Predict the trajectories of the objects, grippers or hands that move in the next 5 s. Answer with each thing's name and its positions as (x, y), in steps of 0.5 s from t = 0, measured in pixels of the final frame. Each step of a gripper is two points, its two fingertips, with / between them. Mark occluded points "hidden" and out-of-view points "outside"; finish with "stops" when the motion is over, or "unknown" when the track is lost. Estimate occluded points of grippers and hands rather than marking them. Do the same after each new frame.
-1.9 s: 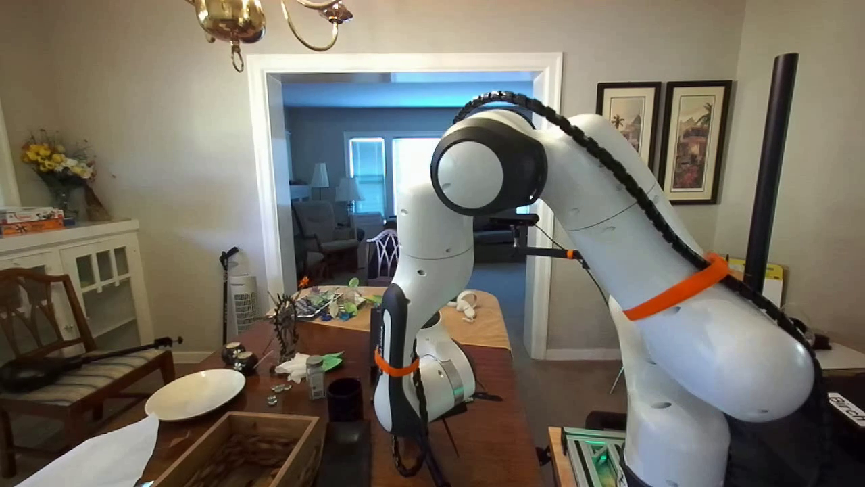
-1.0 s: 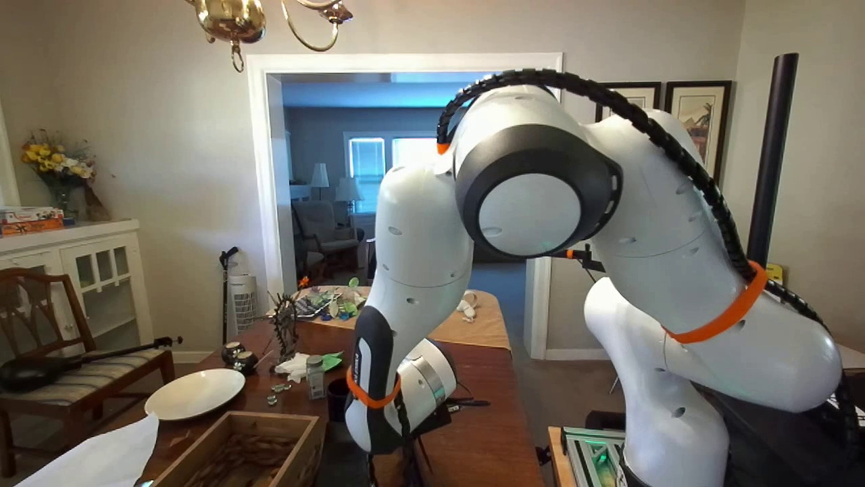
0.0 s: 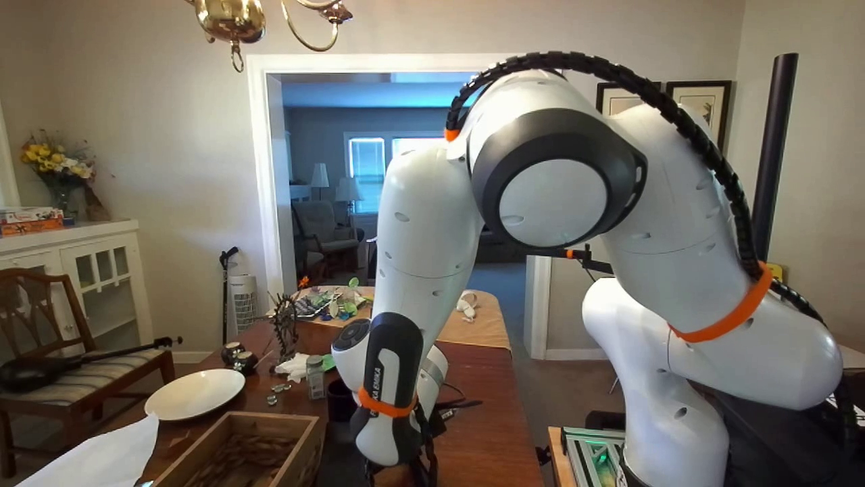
long dark rod: (420, 450) (424, 450) (428, 450) (436, 450) (441, 450) (441, 450) (441, 450) (441, 450) (441, 450) (438, 450) (432, 450)
gripper: (418, 452)/(407, 460) (422, 452)/(411, 460) (426, 450)/(407, 464) (429, 436)/(393, 460) (425, 424)/(389, 443) (418, 415)/(382, 431) (429, 404)/(395, 419) (432, 405)/(398, 419) (432, 416)/(404, 427) (425, 420)/(414, 425) (425, 430)/(413, 436)

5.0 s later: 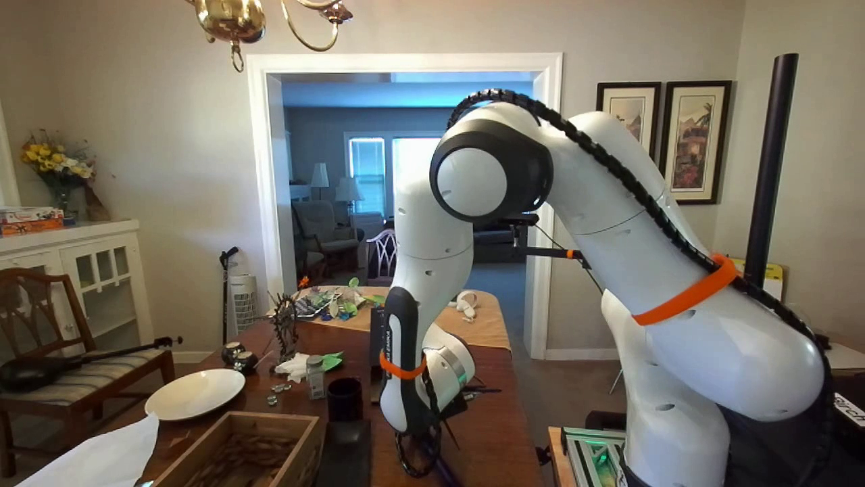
long dark rod: (432, 450) (431, 450) (430, 450) (432, 449) (436, 448) (442, 447) (452, 446) (474, 443) (499, 441) (522, 443) (542, 444)
gripper: (425, 430)/(413, 436) (426, 443)/(413, 450) (427, 446)/(414, 454) (437, 434)/(425, 441) (440, 434)/(428, 441) (441, 438)/(428, 445) (449, 427)/(418, 444) (432, 421)/(397, 435) (421, 416)/(384, 424) (415, 409)/(377, 415) (414, 396)/(376, 401)

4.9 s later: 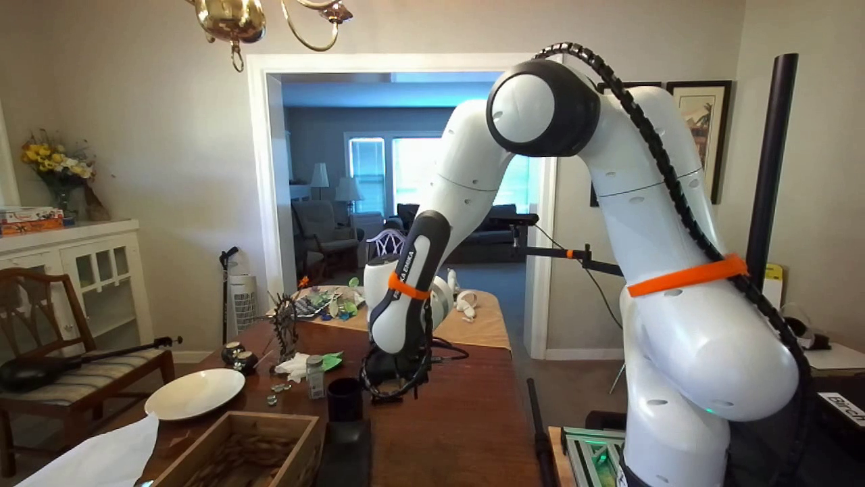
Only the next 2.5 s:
gripper: (414, 396)/(376, 402) (414, 393)/(376, 398) (414, 387)/(377, 394) (419, 370)/(384, 378) (412, 367)/(378, 376) (411, 368)/(379, 380)

